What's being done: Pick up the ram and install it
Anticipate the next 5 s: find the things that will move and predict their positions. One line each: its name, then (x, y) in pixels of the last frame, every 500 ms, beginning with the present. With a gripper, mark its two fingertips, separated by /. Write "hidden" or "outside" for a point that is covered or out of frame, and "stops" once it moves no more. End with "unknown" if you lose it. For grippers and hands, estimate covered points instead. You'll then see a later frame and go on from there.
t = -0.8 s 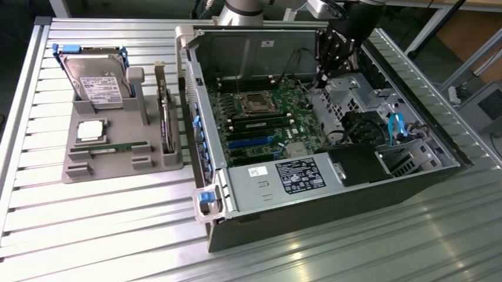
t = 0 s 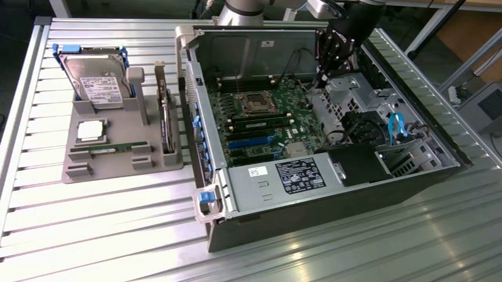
gripper: (319, 85)/(319, 85) (318, 85)/(318, 85) (314, 86)/(314, 86) (310, 88)/(310, 88) (308, 89)/(308, 89) (308, 91)/(308, 91) (306, 93)/(306, 93) (302, 95)/(302, 95) (301, 97)/(301, 97) (299, 100)/(299, 100) (298, 101)/(298, 102)

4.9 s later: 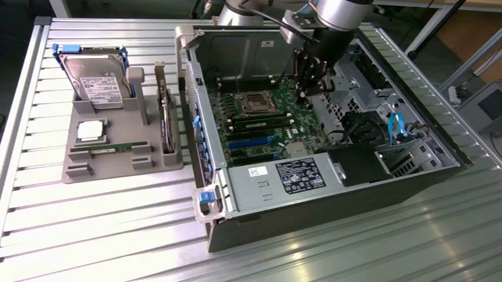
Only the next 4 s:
gripper: (299, 101)/(299, 101) (297, 103)/(297, 103) (296, 104)/(296, 105) (294, 106)/(295, 106) (294, 106)/(294, 106) (292, 107)/(292, 107) stops

